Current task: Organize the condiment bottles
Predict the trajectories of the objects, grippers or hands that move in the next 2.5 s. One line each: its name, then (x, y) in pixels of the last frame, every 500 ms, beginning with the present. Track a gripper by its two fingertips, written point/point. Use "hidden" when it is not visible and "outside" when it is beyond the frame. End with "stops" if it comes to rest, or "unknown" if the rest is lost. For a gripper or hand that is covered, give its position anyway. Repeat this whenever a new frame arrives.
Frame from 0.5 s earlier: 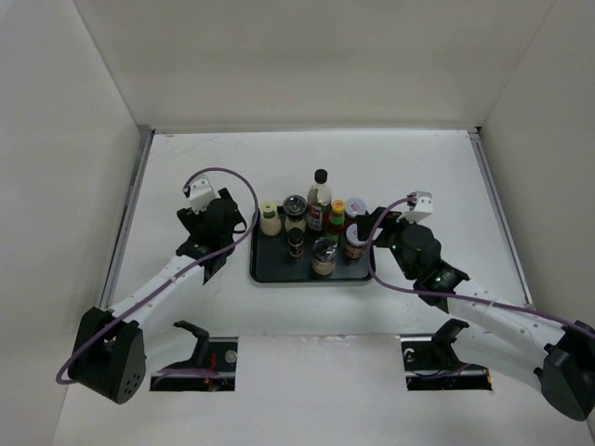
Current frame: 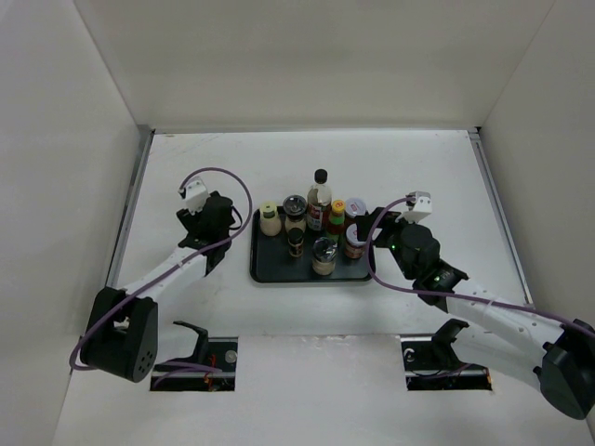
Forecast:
robot's left gripper: (198, 222)/(217, 212) (204, 221)/(217, 214) (244, 225)/(259, 222) (265, 236)/(280, 235) (257, 230)/(292, 227) (227, 217)/(262, 208)

